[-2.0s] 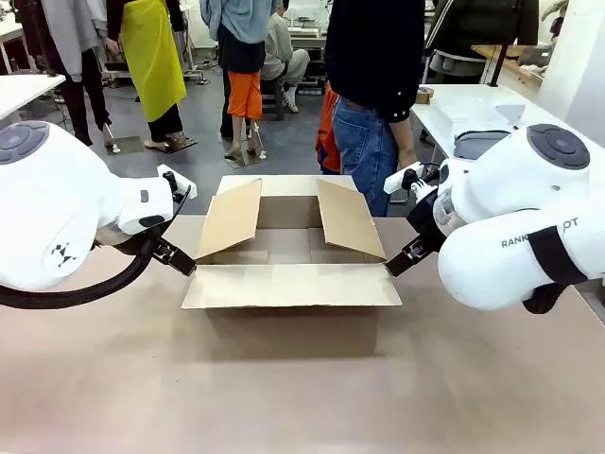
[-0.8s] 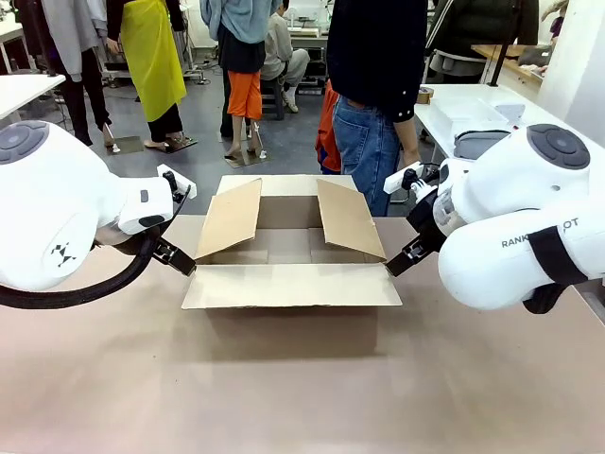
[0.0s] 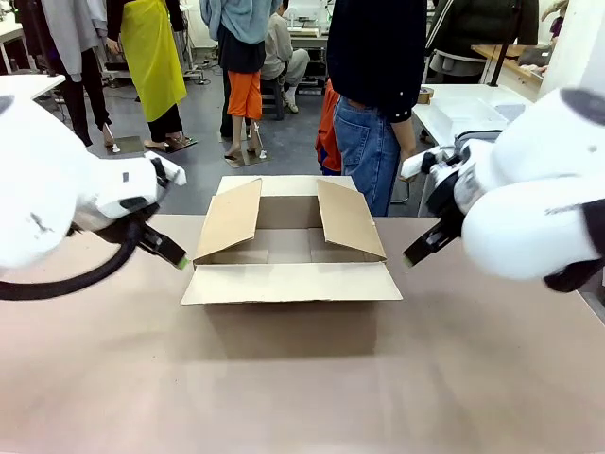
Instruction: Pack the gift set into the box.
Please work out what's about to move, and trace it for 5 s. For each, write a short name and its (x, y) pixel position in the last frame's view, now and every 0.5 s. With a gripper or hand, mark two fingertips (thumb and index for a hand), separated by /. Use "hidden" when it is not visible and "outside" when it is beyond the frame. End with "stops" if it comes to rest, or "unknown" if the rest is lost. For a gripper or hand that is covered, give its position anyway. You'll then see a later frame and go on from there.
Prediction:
small white box: (508, 111) (508, 111) (508, 111) (508, 111) (506, 104) (493, 81) (458, 108) (458, 111) hidden hidden hidden
hand on the left: (414, 176)/(404, 183) (415, 177)/(403, 183) (415, 178)/(402, 184) (407, 181)/(392, 185) (404, 183)/(389, 187) (414, 181)/(401, 186) (409, 180)/(399, 185) (406, 179)/(393, 184) (401, 184)/(385, 188) (392, 188)/(379, 193) (406, 185)/(391, 190)
hand on the right: outside outside outside (498, 93)/(513, 91) (504, 107)/(523, 95) (486, 84)/(510, 73) (453, 107)/(473, 100) (463, 104)/(483, 99) (485, 94)/(506, 88) outside outside
robot's left gripper: (180, 263)/(146, 244) (85, 185)/(59, 199) outside outside (35, 190)/(39, 232) (224, 180)/(197, 217) (237, 182)/(208, 217) (263, 191)/(222, 213) (278, 182)/(233, 198) (278, 193)/(233, 205) (268, 211)/(224, 215)
robot's right gripper: (445, 238)/(411, 258) (527, 204)/(493, 187) outside outside (567, 220)/(558, 183) (400, 225)/(361, 220) (388, 235)/(347, 236) (383, 240)/(343, 242) (388, 222)/(349, 223) (388, 215)/(350, 215) (389, 216)/(350, 217)

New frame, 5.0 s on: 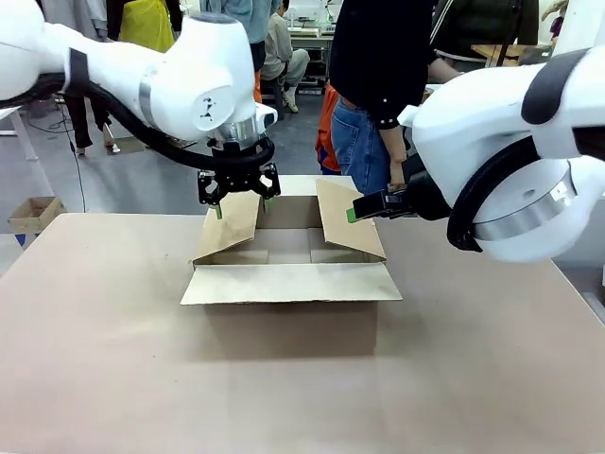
hand on the left: (406, 185)/(391, 190) (411, 184)/(398, 189) (403, 184)/(388, 188) (394, 185)/(378, 189) (397, 186)/(382, 190) (406, 184)/(392, 189) outside outside outside outside outside
robot's left gripper: (268, 211)/(224, 215) (267, 218)/(223, 213) (256, 219)/(213, 210) (242, 203)/(197, 194) (192, 197)/(143, 198) (175, 219)/(133, 238) stops
robot's right gripper: (389, 216)/(350, 217) (389, 216)/(350, 217) (389, 216)/(350, 216) (389, 216)/(350, 216) (389, 216)/(350, 216) (389, 216)/(350, 216) (387, 218)/(348, 221) (379, 188)/(333, 201) (359, 183)/(314, 201) (378, 206)/(336, 226) (359, 200)/(316, 217)

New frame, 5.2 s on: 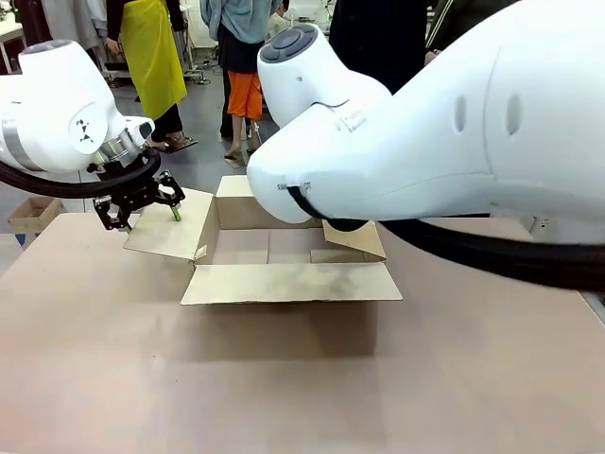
white plastic basket: hidden hidden hidden hidden hidden hidden hidden (406, 126) (395, 139) (396, 139) (360, 126)
gray CAMPUS pencil case: hidden hidden hidden hidden hidden hidden hidden hidden (400, 138) (393, 137) (351, 121)
hand on the left: outside outside outside outside outside outside outside (397, 114)/(402, 134) (371, 121)/(376, 145) (357, 117)/(357, 146) (319, 96)/(308, 118)
hand on the right: outside outside outside outside (485, 127)/(500, 129) outside outside outside (425, 113)/(438, 132) (430, 108)/(442, 131) (411, 105)/(418, 130)
robot's right gripper: (359, 200)/(317, 218) (362, 181)/(323, 203) (351, 182)/(314, 201) (346, 194)/(311, 214) (361, 191)/(325, 211) (394, 189)/(354, 204) (433, 201)/(392, 204) (436, 207)/(397, 208) stops

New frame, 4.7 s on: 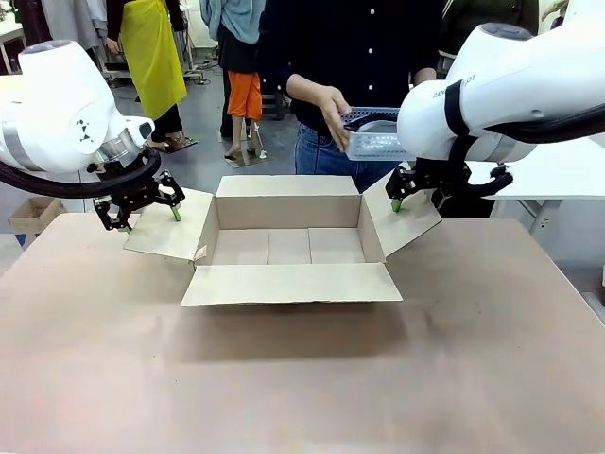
white plastic basket: (396, 134) (336, 120) (300, 168) (287, 209) (289, 238) stops
gray CAMPUS pencil case: (389, 131) (325, 114) (286, 169) (272, 216) (274, 249) stops
small white box: hidden (382, 122) (351, 163) (339, 203) (338, 234) (337, 236) (337, 236) (337, 236) (337, 236) (337, 236) hidden
hand on the left: (350, 111)/(348, 143) (299, 86)/(281, 102) (241, 136)/(231, 156) (230, 183)/(212, 204) (252, 208)/(224, 230) (269, 169)/(256, 188) (244, 192)/(234, 206) (241, 192)/(232, 206) (231, 191)/(222, 205) (208, 187)/(197, 201) (221, 187)/(220, 207)
hand on the right: (432, 100)/(443, 126) (397, 108)/(402, 132) (366, 151)/(375, 168) (350, 187)/(364, 204) (341, 201)/(357, 224) (331, 167)/(344, 192) (352, 198)/(359, 212) (349, 197)/(356, 211) (363, 196)/(371, 208) (383, 181)/(396, 189) (360, 190)/(368, 197)
robot's left gripper: (177, 219)/(134, 236) (177, 219)/(134, 236) (177, 219)/(134, 236) (177, 219)/(134, 236) (177, 219)/(134, 236) (177, 219)/(134, 236) (169, 182)/(128, 207) (70, 159)/(60, 206) (34, 175)/(53, 225) (28, 170)/(45, 221) (29, 171)/(46, 222)
robot's right gripper: (436, 206)/(397, 208) (436, 206)/(397, 208) (436, 206)/(397, 208) (436, 206)/(397, 208) (436, 206)/(397, 208) (436, 206)/(397, 208) (431, 186)/(397, 183) (477, 108)/(474, 77) (563, 238)/(576, 202) (565, 236)/(581, 200) (565, 235)/(581, 199)

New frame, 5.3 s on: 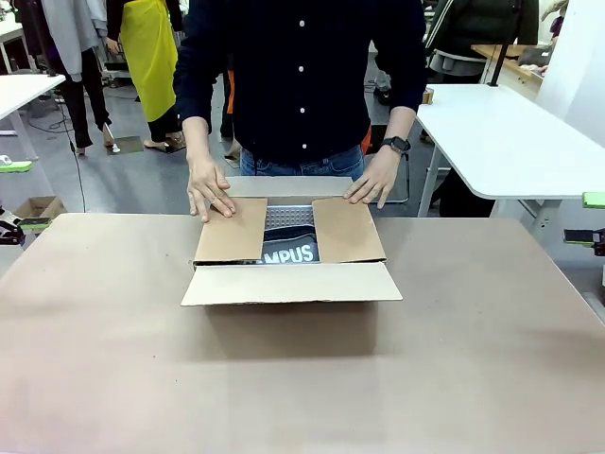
brown cardboard box: (291, 246) (291, 247) (292, 253) (294, 264) (294, 272) stops
hand on the left: (228, 186)/(233, 211) (214, 219)/(219, 233) (219, 232)/(213, 257) (243, 220)/(217, 244) (261, 202)/(233, 215) (263, 201)/(233, 218) stops
hand on the right: (346, 196)/(352, 201) (349, 195)/(360, 208) (348, 199)/(336, 206) (344, 222)/(339, 230) (350, 247)/(363, 267) (344, 230)/(358, 251) (340, 208)/(353, 231) (339, 204)/(353, 227) stops
robot's left gripper: (29, 172)/(46, 223) (28, 172)/(46, 223) (28, 172)/(46, 223) (28, 172)/(46, 223) (28, 172)/(46, 223) (28, 172)/(46, 223) (142, 175)/(158, 216) (164, 186)/(180, 222) (222, 194)/(230, 195) (237, 220)/(241, 183) (239, 224)/(243, 188)
robot's right gripper: (564, 235)/(581, 199) (564, 235)/(581, 199) (564, 235)/(581, 199) (564, 235)/(581, 199) (564, 235)/(581, 199) (564, 235)/(581, 199) (431, 226)/(430, 220) (407, 230)/(403, 233) (362, 216)/(370, 238) (346, 200)/(349, 224) (343, 197)/(343, 221)

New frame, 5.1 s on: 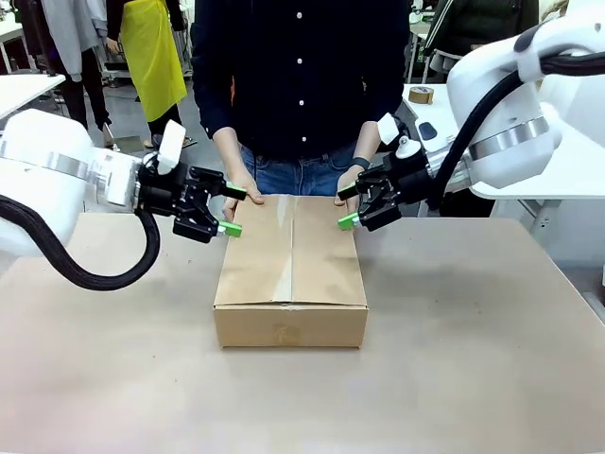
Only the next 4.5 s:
brown tape roll: (422, 95) (422, 95) (422, 95) (422, 95) (422, 95) (422, 95) (422, 95) (422, 95) (422, 96) (401, 99)
hand on the left: (263, 201)/(233, 219) (263, 201)/(233, 219) (263, 201)/(233, 219) (263, 201)/(233, 219) (271, 199)/(248, 215) (280, 197)/(264, 211) (295, 198)/(285, 209) (333, 199)/(322, 208) (366, 157)/(355, 166) (393, 104)/(392, 117)
hand on the right: (339, 203)/(353, 226) (338, 204)/(352, 226) (338, 204)/(352, 226) (338, 204)/(352, 226) (341, 203)/(352, 222) (343, 201)/(353, 219) (351, 190)/(359, 203) (383, 135)/(393, 136) (411, 95)/(423, 88) (401, 100)/(414, 92)
robot's left gripper: (243, 230)/(247, 194) (252, 253)/(258, 218) stops
robot's right gripper: (340, 199)/(340, 224) (327, 220)/(328, 243) stops

